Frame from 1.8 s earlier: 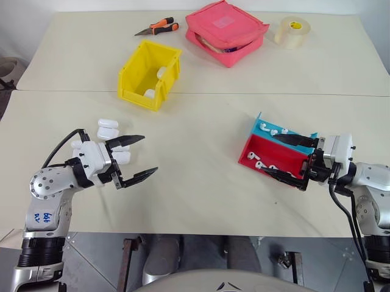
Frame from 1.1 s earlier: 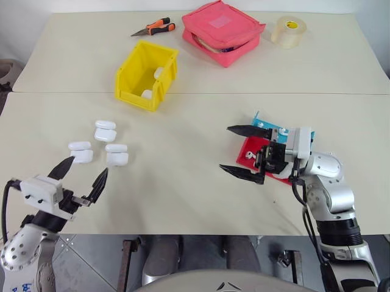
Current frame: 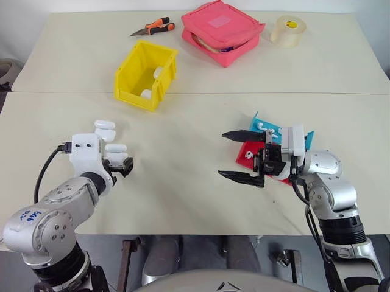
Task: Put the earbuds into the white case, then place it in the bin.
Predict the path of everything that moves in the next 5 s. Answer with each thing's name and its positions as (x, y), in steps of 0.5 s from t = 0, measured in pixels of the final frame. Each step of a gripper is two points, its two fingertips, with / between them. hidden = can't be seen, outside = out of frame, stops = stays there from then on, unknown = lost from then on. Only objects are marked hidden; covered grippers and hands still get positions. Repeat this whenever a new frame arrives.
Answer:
white earbud charging case: (117, 155) (117, 155) (117, 155) (168, 142) (218, 160) (230, 169) (225, 167) (225, 166) (225, 165) stops
left gripper: (102, 159)/(131, 159) (104, 159)/(129, 158) (105, 158)/(128, 158) (163, 135)/(182, 153) (220, 146)/(227, 177) (236, 153)/(238, 187) (231, 153)/(234, 185) (231, 151)/(233, 185) (231, 151)/(234, 184) stops
right gripper: (221, 135)/(218, 172) (222, 134)/(217, 171) (222, 133)/(216, 170) (255, 139)/(242, 173) (315, 165)/(295, 194) (317, 169)/(298, 196) (294, 160)/(281, 187) (296, 164)/(289, 187) (295, 169)/(289, 185) (294, 173)/(289, 184) (294, 174)/(289, 182)

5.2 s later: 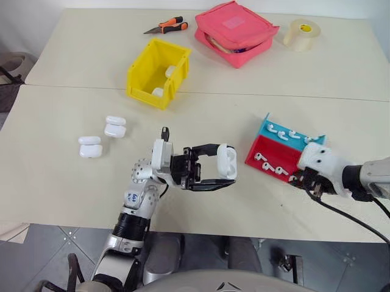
white earbud charging case: (227, 162) (216, 152) (214, 146) (217, 145) (221, 143) (220, 147) (218, 149) (213, 149) (210, 148) (207, 156) (208, 161)
white earbud: (294, 179) (270, 139) (236, 124) (225, 133) (229, 133) (224, 139) (221, 142) (216, 142) (213, 142) (210, 150) (210, 154)
left gripper: (233, 147)/(236, 181) (224, 140)/(224, 173) (221, 135)/(222, 166) (222, 133)/(226, 164) (226, 133)/(230, 163) (228, 134)/(229, 167) (225, 136)/(226, 168) (219, 136)/(222, 167) (216, 135)/(220, 165) (211, 143)/(218, 173) (213, 147)/(218, 177)
right gripper: (294, 174)/(289, 182) (271, 132)/(264, 141) (237, 115)/(230, 125) (226, 125)/(218, 134) (230, 127)/(224, 137) (231, 119)/(221, 143) (282, 131)/(267, 162) (334, 144)/(314, 170) (311, 116)/(295, 139) (307, 117)/(299, 142) (303, 127)/(301, 139)

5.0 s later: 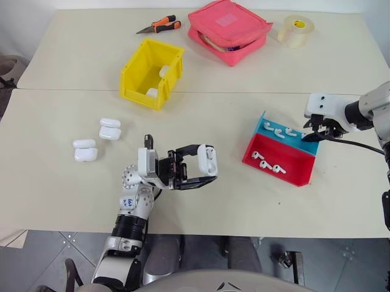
white earbud charging case: (208, 161) (208, 159) (208, 157) (210, 157) (211, 148) (213, 141) (213, 136) (211, 136) (208, 136) (206, 142) (212, 149)
white earbud: (210, 154) (210, 153) (210, 150) (213, 150) (215, 142) (218, 134) (218, 128) (215, 129) (212, 129) hidden hidden
white earbud: (305, 139) (305, 139) (305, 137) (302, 136) (277, 118) (232, 137) (221, 138) (217, 140) (213, 141) hidden hidden
left gripper: (213, 147)/(218, 177) (213, 145)/(218, 176) (213, 143)/(218, 173) (215, 143)/(221, 174) (218, 134)/(221, 167) (218, 128)/(222, 159) (219, 125)/(223, 155) (216, 125)/(219, 154) (212, 125)/(216, 152) (208, 131)/(212, 156) (214, 137)/(218, 162)
right gripper: (303, 127)/(301, 139) (305, 129)/(303, 141) (303, 132)/(302, 139) (302, 131)/(299, 140) (277, 113)/(272, 123) (230, 132)/(227, 142) (220, 133)/(216, 143) (231, 135)/(227, 149) (242, 138)/(237, 155) (231, 141)/(230, 145) (216, 137)/(215, 141)

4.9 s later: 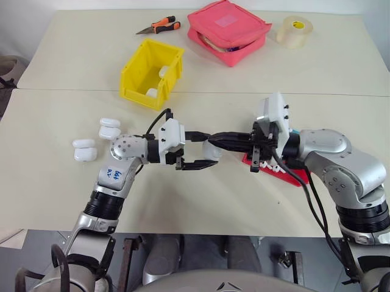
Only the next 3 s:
white earbud charging case: (212, 148) (210, 150) (178, 112) (145, 74) (147, 78) stops
left gripper: (214, 137)/(218, 162) (213, 137)/(217, 162) (175, 105)/(187, 119) (136, 72)/(157, 76) (133, 60)/(159, 67) (133, 98)/(149, 127) (147, 142)/(157, 171)
right gripper: (209, 136)/(208, 140) (246, 142)/(244, 145) (255, 132)/(245, 149) (264, 122)/(245, 153) (260, 122)/(240, 154) (261, 128)/(246, 162) (263, 137)/(249, 169)

